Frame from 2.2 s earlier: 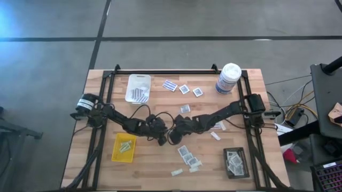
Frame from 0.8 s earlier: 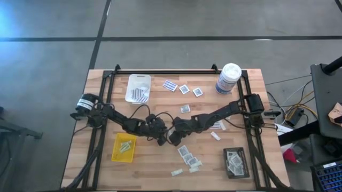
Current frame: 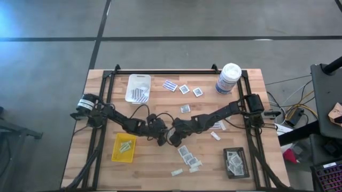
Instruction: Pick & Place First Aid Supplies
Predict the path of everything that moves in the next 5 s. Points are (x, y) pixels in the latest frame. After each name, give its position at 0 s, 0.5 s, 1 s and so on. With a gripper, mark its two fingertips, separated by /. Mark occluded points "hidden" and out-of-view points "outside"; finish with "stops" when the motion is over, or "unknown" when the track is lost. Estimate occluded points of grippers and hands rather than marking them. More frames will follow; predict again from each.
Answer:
small adhesive bandage: hidden hidden hidden hidden (171, 141) (169, 141) (167, 141) (167, 141) (163, 142) (150, 147) (140, 155)
robot's left gripper: (167, 127)/(168, 130) (168, 128)/(169, 131) (162, 127)/(163, 130) (165, 135)/(165, 138) (166, 136)/(166, 139) (165, 139)/(165, 142) (165, 140)/(165, 140) (165, 140)/(165, 140) (162, 140)/(162, 140) (153, 146)/(153, 146) (137, 155)/(137, 155)

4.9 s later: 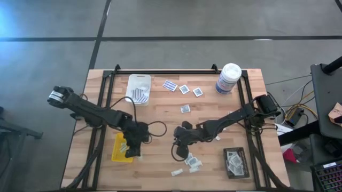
small adhesive bandage: (140, 155) hidden hidden hidden hidden (124, 148) stops
square white and gray packet: hidden hidden hidden hidden hidden hidden hidden (184, 130) (184, 130) (182, 130) (177, 132)
robot's left gripper: (140, 155)/(140, 155) (127, 143)/(127, 143) (123, 146)/(123, 146) (125, 147)/(125, 149) (122, 148)/(123, 150) (134, 143)/(134, 145) (154, 138)/(153, 141) (167, 136)/(166, 139) (166, 129)/(166, 132) (158, 128)/(158, 131) (158, 131)/(158, 134)
robot's right gripper: (174, 144)/(175, 140) (174, 143)/(175, 140) (174, 143)/(174, 140) (174, 142)/(174, 139) (174, 142)/(174, 139) (175, 141)/(175, 139) (183, 137)/(184, 136) (189, 135)/(190, 134) (190, 128)/(191, 127) (186, 130)/(187, 128) (178, 133)/(179, 131)

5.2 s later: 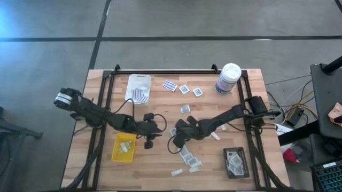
robot's left gripper: (162, 131)/(162, 134) (163, 131)/(163, 134) (167, 130)/(167, 133) (169, 131)/(169, 134) (168, 132)/(168, 135) (167, 133)/(167, 136) (168, 134)/(168, 137) (168, 135)/(168, 138) (168, 137)/(168, 139) stops
robot's right gripper: (177, 133)/(178, 132) (174, 132)/(175, 131) (182, 132)/(182, 131) (183, 134)/(184, 133) (183, 134)/(183, 133) (182, 137)/(181, 134) (179, 137)/(177, 134) (176, 140)/(174, 138) (175, 141)/(174, 139) (178, 139)/(177, 136) (176, 138)/(175, 135)

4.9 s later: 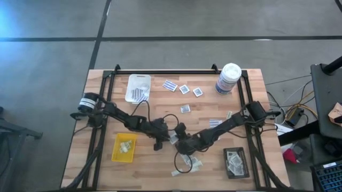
square white and gray packet: (174, 139) (175, 139) (175, 139) (183, 137) (199, 140) hidden (231, 166) (232, 166) (234, 165) stops
robot's right gripper: (177, 137)/(175, 135) (176, 139)/(175, 138) (175, 139)/(175, 139) (185, 137)/(185, 136) (202, 141)/(202, 141) (217, 152)/(217, 152) (227, 162)/(227, 162) (236, 163)/(236, 163) (239, 164)/(239, 164) (238, 163)/(241, 161) (231, 159)/(234, 156)

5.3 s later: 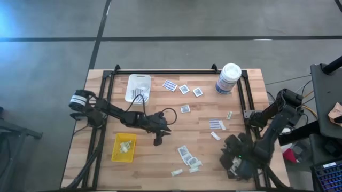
blue-striped white packet: (215, 124) (215, 124) hidden hidden hidden (199, 126) (191, 129) hidden (182, 133) stops
robot's left gripper: (171, 131)/(171, 134) (171, 129)/(171, 132) (170, 136)/(170, 139) (168, 142)/(168, 145) (168, 142)/(168, 145) (169, 138)/(169, 141) (170, 136)/(169, 139) (171, 134)/(170, 138) (174, 129)/(173, 132) (178, 132)/(178, 132) (178, 133)/(178, 133)
robot's right gripper: (222, 149)/(224, 146) (215, 133)/(218, 130) (215, 124)/(217, 123) (213, 124)/(215, 123) (212, 126)/(212, 126) (203, 129)/(203, 129) (191, 133)/(191, 133) (181, 135)/(181, 135) (185, 134)/(185, 134) (195, 131)/(195, 131) (191, 137)/(191, 137)

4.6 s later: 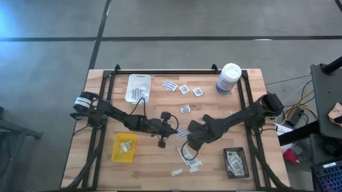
robot's right gripper: (196, 131)/(196, 131) (189, 137)/(189, 137) (189, 131)/(189, 131) (187, 132)/(189, 130) (186, 136)/(189, 134) (185, 139)/(188, 138) (184, 136)/(187, 135) (185, 134)/(187, 133) stops

